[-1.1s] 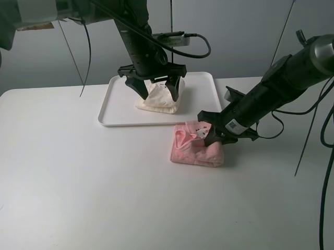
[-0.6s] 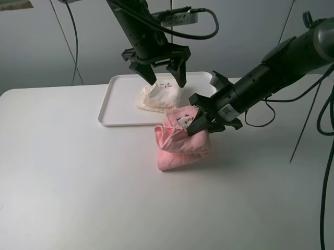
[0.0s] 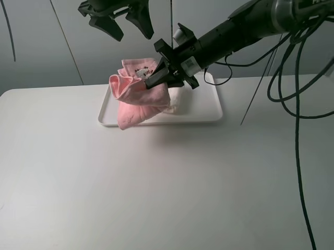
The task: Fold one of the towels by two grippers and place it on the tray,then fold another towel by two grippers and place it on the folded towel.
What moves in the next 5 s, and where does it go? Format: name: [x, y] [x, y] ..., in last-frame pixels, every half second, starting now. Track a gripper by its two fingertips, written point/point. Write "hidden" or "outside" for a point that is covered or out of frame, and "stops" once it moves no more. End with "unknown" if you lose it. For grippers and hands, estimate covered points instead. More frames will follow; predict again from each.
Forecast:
pink towel: [139, 94] [139, 85] [153, 77] [158, 79] [161, 84] stops
left gripper: [120, 41]/[150, 39] [118, 40]/[148, 37] [117, 40]/[147, 37] [117, 40]/[147, 37] [117, 39]/[147, 37] [115, 38]/[145, 37] [61, 24]/[92, 30] [0, 73]/[6, 74] outside outside outside
right gripper: [146, 85]/[148, 89] [144, 78]/[146, 81] [157, 71]/[159, 74] [162, 73]/[172, 79] [165, 76]/[184, 86] [171, 70]/[197, 75] [219, 54]/[250, 49] [270, 110]/[294, 106] outside outside outside

